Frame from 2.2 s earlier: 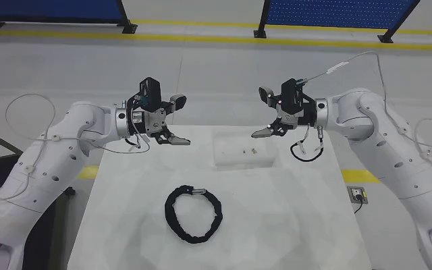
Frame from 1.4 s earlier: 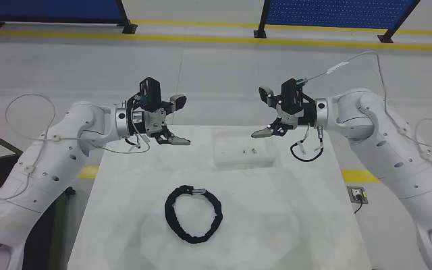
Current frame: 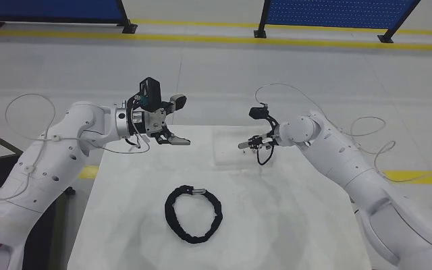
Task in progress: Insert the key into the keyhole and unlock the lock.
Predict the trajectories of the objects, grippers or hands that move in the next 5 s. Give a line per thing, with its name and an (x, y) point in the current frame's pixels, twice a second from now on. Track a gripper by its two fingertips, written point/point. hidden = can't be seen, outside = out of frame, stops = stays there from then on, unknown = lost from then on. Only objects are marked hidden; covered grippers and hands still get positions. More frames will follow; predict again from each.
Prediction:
white foam block: (244, 149) (244, 149) (244, 149) (244, 149) (244, 149) (244, 149) (244, 149) (243, 149) (241, 149) (244, 148) (254, 148)
small silver key: (254, 151) (254, 151) (254, 151) (254, 151) (254, 151) (254, 151) (254, 151) (253, 151) (252, 150) (256, 149) (266, 148)
robot's right gripper: (237, 147)/(262, 143) (236, 145)/(261, 142) (236, 149)/(263, 143) (236, 150)/(264, 145) (243, 151)/(262, 147) (245, 151)/(256, 149) (248, 152)/(253, 151) (249, 154)/(255, 152) (250, 155)/(256, 154) (253, 148)/(254, 148) (268, 149)/(269, 149)

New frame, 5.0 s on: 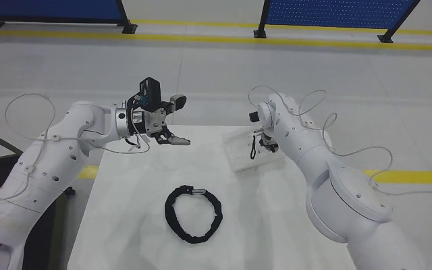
white foam block: (254, 148) (257, 151) (250, 146) (246, 140) (245, 138) (247, 138) (247, 136) (245, 136) (241, 136) (229, 135) (208, 134)
small silver key: (266, 148) (270, 153) (265, 151) (258, 147) (256, 146) (258, 145) (257, 143) (256, 142) (255, 141) (256, 139) (257, 137)
robot's left gripper: (184, 97)/(191, 143) (184, 97)/(191, 143) (184, 97)/(191, 143) (184, 97)/(191, 143) (184, 97)/(191, 143) (193, 115)/(199, 158) (208, 126)/(211, 166) (220, 132)/(221, 161) (222, 146)/(222, 146) (216, 143)/(216, 144) (188, 141)/(188, 142)
robot's right gripper: (268, 149)/(269, 149) (275, 155)/(276, 154) (265, 151)/(266, 151) (255, 147)/(256, 147) (255, 147)/(256, 147) (260, 145)/(261, 145) (258, 142)/(258, 143) (256, 142)/(257, 142) (256, 140)/(257, 140) (258, 138)/(258, 138) (258, 136)/(259, 136)

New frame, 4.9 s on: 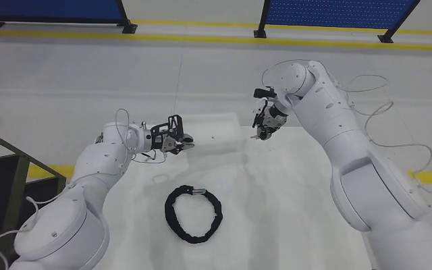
white foam block: (211, 132) (196, 139) stops
small silver key: (256, 137) (259, 136) (258, 136) (251, 138) (247, 149) (246, 155) stops
black chain lock: (193, 214) (193, 214) (193, 214) (193, 214) (193, 214) (193, 214) (193, 214) (193, 214) (193, 214) (195, 211) (204, 204)
robot's left gripper: (193, 140)/(193, 140) (177, 144)/(178, 149) (174, 116)/(184, 150) (181, 133)/(186, 168) (184, 155)/(185, 192) (184, 156)/(184, 194) (194, 169)/(193, 207) (197, 169)/(195, 205) (201, 179)/(200, 199) (204, 184)/(204, 185) (217, 173)/(217, 174)
robot's right gripper: (257, 136)/(258, 136) (260, 135)/(261, 135) (259, 136)/(259, 136) (255, 134)/(256, 134) (248, 150)/(249, 150) (249, 153)/(250, 153) stops

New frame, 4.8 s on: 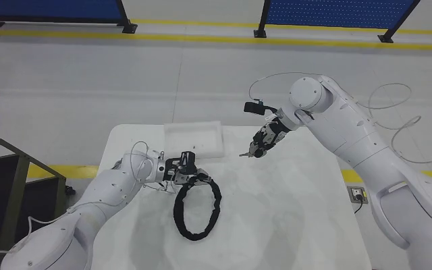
small silver key: (246, 155) (244, 159) (251, 164) (254, 166) (257, 161) (262, 160) (270, 155) (268, 155) (268, 155) (269, 157) (269, 159)
black chain lock: (197, 207) (215, 198) (226, 184) (231, 179) (234, 182) (239, 172) (242, 176) stops
robot's left gripper: (209, 176)/(209, 176) (226, 174)/(226, 174) (234, 167)/(234, 167) (238, 165)/(238, 166) (240, 162)/(240, 162) (248, 157)/(248, 158) (251, 155)/(251, 155) (254, 155)/(254, 156) (255, 155)/(255, 156) (254, 155)/(254, 156) (258, 158)/(258, 159)
robot's right gripper: (249, 153)/(250, 153) (248, 157)/(248, 157) (257, 164)/(258, 164) (260, 164)/(260, 164) (261, 159)/(262, 159) (267, 158)/(268, 158) (274, 153)/(275, 153) (273, 154)/(273, 153) (273, 154)/(273, 153) (274, 156)/(274, 156) (272, 158)/(273, 158)

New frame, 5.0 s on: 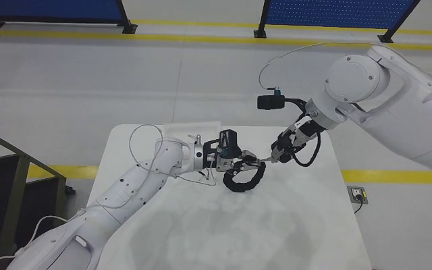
small silver key: (269, 159) (270, 161) (269, 159) (269, 159) (270, 159) (270, 159) (268, 159) (266, 158) (264, 156) (257, 152) (250, 147)
robot's left gripper: (258, 158)/(258, 159) (260, 157)/(260, 158) (260, 156)/(260, 157) (262, 157)/(262, 158) (262, 157)/(262, 158) (263, 157)/(263, 158) (263, 157)/(263, 158) (264, 156)/(264, 157) (262, 155)/(262, 155) (257, 149)/(257, 150) (246, 150)/(246, 150)
robot's right gripper: (272, 158)/(273, 158) (274, 159)/(274, 159) (273, 157)/(273, 157) (273, 158)/(274, 158) (273, 157)/(274, 156) (274, 157)/(274, 157) (272, 156)/(272, 156) (269, 156)/(270, 156) (258, 153)/(274, 150) (257, 137)/(281, 125) (269, 154)/(278, 126)

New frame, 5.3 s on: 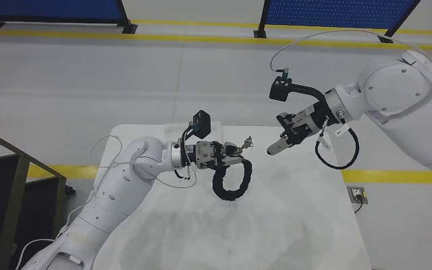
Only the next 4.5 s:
small silver key: (246, 144) (245, 149) (249, 153) (250, 157) (249, 158) (249, 159) (249, 160) (244, 159) (233, 172) (233, 194)
black chain lock: (232, 175) (229, 178) (229, 182) (231, 184) (232, 184) (235, 184) (238, 190) (236, 193) (229, 198) (226, 204)
robot's left gripper: (241, 152)/(241, 153) (239, 158)/(240, 158) (243, 163)/(243, 163) (245, 167)/(245, 167) (246, 166)/(246, 167) (249, 167)/(249, 168) (251, 166)/(251, 167) (244, 167)/(244, 168) (230, 174)/(231, 175) (222, 198)/(222, 200)
robot's right gripper: (269, 154)/(278, 126) (261, 172)/(259, 129) (259, 175)/(250, 127) (254, 163)/(249, 142) (251, 159)/(249, 152) (248, 158)/(248, 157) (247, 161)/(247, 160) (243, 167)/(250, 154) (253, 158)/(266, 133) (258, 150)/(269, 123)

